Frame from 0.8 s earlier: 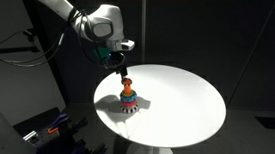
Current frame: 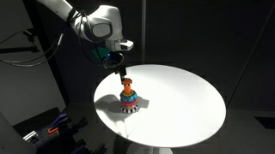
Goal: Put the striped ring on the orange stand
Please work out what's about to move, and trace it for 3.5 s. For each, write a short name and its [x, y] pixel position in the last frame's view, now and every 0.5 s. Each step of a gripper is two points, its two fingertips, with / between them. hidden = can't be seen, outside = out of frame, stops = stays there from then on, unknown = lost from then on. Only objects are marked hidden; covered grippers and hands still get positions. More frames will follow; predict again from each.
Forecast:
gripper: [123, 81]/[117, 75] [123, 81]/[117, 75] [123, 82]/[117, 76] [125, 81]/[119, 74] [127, 80]/[122, 73] stops

